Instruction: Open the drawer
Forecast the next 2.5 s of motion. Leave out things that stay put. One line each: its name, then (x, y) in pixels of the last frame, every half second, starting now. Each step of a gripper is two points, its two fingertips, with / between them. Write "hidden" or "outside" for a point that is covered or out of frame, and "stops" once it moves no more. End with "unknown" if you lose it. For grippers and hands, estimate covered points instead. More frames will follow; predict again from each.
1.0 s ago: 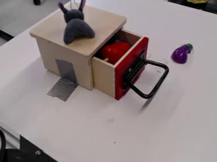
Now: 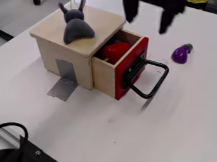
wooden drawer with red front and black handle: (112, 62) (112, 62) (113, 62) (117, 64) (121, 65) (126, 66)
red toy bell pepper: (116, 53) (116, 53) (117, 54) (121, 55) (125, 56) (129, 57)
blue cloth: (102, 49) (102, 49) (103, 49) (106, 51) (110, 52) (114, 53)
black robot gripper: (130, 22)/(162, 33) (146, 62)/(175, 75) (148, 85)/(172, 98) (152, 98)/(165, 108) (157, 100)/(167, 106) (164, 98)/(171, 101)

